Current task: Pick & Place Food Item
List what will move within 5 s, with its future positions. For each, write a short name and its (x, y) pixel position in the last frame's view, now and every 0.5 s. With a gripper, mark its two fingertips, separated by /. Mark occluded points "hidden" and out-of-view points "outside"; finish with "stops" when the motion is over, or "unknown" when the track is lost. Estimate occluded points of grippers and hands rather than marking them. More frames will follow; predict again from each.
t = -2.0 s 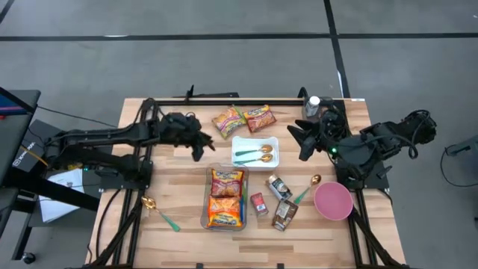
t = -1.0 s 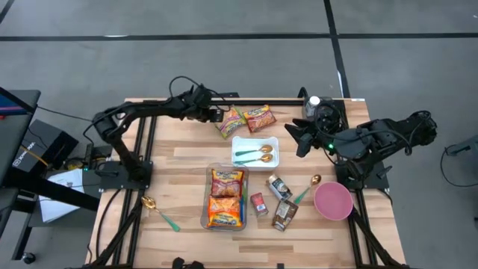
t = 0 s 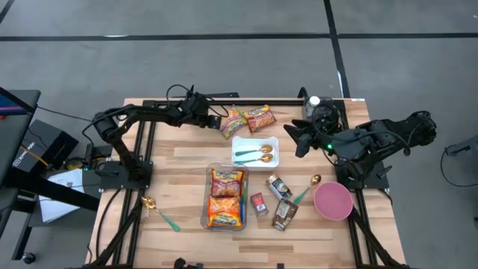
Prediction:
green and pink ramen packet: (232, 123) (223, 124) (218, 125) (218, 125) (217, 125) (217, 125) (217, 125) (217, 123) (215, 123) (222, 126) (223, 149)
robot's left gripper: (215, 123)/(217, 123) (208, 130)/(208, 130) (193, 120)/(193, 120) (204, 118)/(209, 122) (216, 120)/(219, 123) (215, 123)/(218, 126) (215, 123)/(217, 126) (213, 128)/(215, 130) (215, 127)/(215, 127) (218, 126)/(218, 126) (220, 148)/(220, 148)

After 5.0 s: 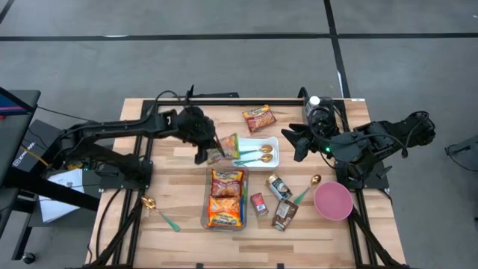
green and pink ramen packet: (223, 149) (222, 179) (224, 193) (226, 195) (228, 208) (226, 211) stops
robot's left gripper: (220, 148)/(220, 148) (218, 177)/(218, 177) (216, 195)/(216, 195) (224, 202)/(224, 202) (225, 210)/(225, 210) (223, 213)/(223, 213) (224, 211)/(223, 212) (226, 206)/(224, 214) (218, 164)/(217, 172) (203, 150)/(203, 158) (200, 157)/(200, 166)
robot's right gripper: (282, 131)/(289, 126) (282, 131)/(289, 126) (276, 135)/(284, 131) (276, 143)/(283, 138) (277, 146)/(284, 140) (277, 146)/(284, 140) (276, 145)/(283, 138) (277, 144)/(284, 138) (276, 144)/(283, 138) (276, 142)/(283, 137) (273, 139)/(280, 134)

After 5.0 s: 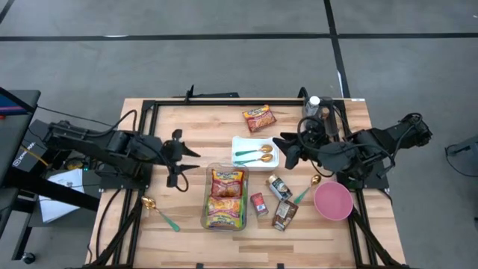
large gold spoon with green handle: (161, 214) (161, 214) (161, 214) (161, 214) (161, 214) (161, 214) (161, 214) (161, 214) (161, 213) (165, 212) (170, 211)
robot's left gripper: (200, 157)/(200, 166) (179, 186)/(174, 197) (166, 197)/(160, 207) (160, 201)/(155, 211) (157, 211)/(152, 220) (161, 212)/(158, 219) (161, 209)/(159, 216) (161, 210)/(159, 214) (160, 211)/(159, 213) (160, 213)/(160, 214) (169, 212)/(169, 212)
robot's right gripper: (273, 139)/(280, 134) (273, 141)/(280, 136) (273, 150)/(279, 143) (275, 155)/(281, 148) (275, 155)/(281, 148) stops

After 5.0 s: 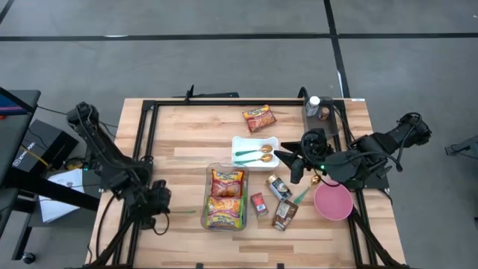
large gold spoon with green handle: (170, 211) (190, 194) (202, 163) (208, 142) (215, 132) (213, 129) (213, 128) (214, 127) (214, 127) (214, 128) (219, 123)
robot's left gripper: (169, 212)/(169, 212) (189, 204)/(189, 204) (203, 164)/(203, 164) (209, 138)/(209, 138) (218, 135)/(218, 135) stops
robot's right gripper: (275, 152)/(281, 144) (275, 152)/(281, 144) (275, 153)/(281, 145) (274, 157)/(280, 148) (261, 157)/(264, 146) (234, 160)/(236, 150) (232, 157)/(233, 146) (231, 153)/(231, 146) (224, 160)/(224, 154) (226, 159)/(226, 153) (226, 156)/(226, 155)

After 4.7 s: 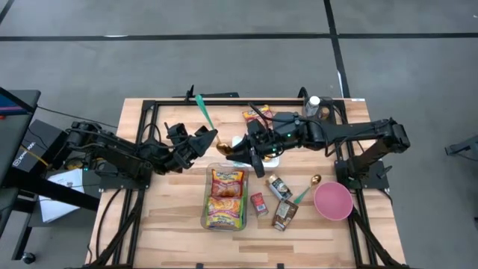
large gold spoon with green handle: (214, 128) (223, 120) (231, 112) (234, 113) (228, 128) (223, 134) (218, 135) (217, 134) stops
robot's left gripper: (216, 131)/(216, 131) (220, 132)/(219, 133) (227, 137)/(226, 145) (220, 131)/(225, 142) (215, 121)/(220, 127) (216, 122)/(220, 128) (217, 123)/(219, 126) (216, 122)/(216, 122) stops
robot's right gripper: (226, 158)/(226, 154) (226, 156)/(226, 155) (234, 143)/(234, 143) (240, 142)/(240, 142) (236, 151)/(236, 151) (229, 155)/(229, 155) (224, 157)/(224, 157) (223, 151)/(223, 151) (224, 148)/(222, 147) (225, 154)/(222, 152) (259, 155)/(259, 146)

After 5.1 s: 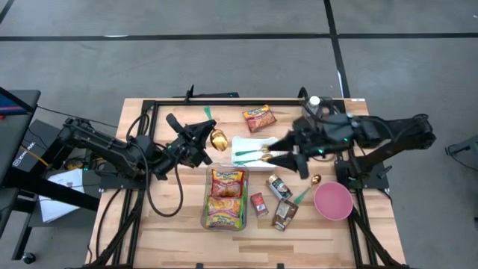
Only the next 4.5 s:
large gold spoon with green handle: (214, 131) (219, 138) (222, 147) (224, 146) (235, 139) (249, 134) (253, 141) (255, 146) stops
robot's left gripper: (215, 120)/(215, 120) (218, 125)/(218, 125) (225, 148)/(225, 148) (226, 147)/(226, 147) (241, 138)/(241, 138) (256, 139)/(256, 139) (260, 147)/(260, 147) (255, 151)/(255, 151) stops
robot's right gripper: (267, 159)/(267, 148) (280, 164)/(280, 149) (291, 167)/(296, 156) (291, 168)/(297, 157) (289, 169)/(296, 159) (292, 172)/(299, 161) (292, 170)/(298, 160) (291, 168)/(298, 158) stops

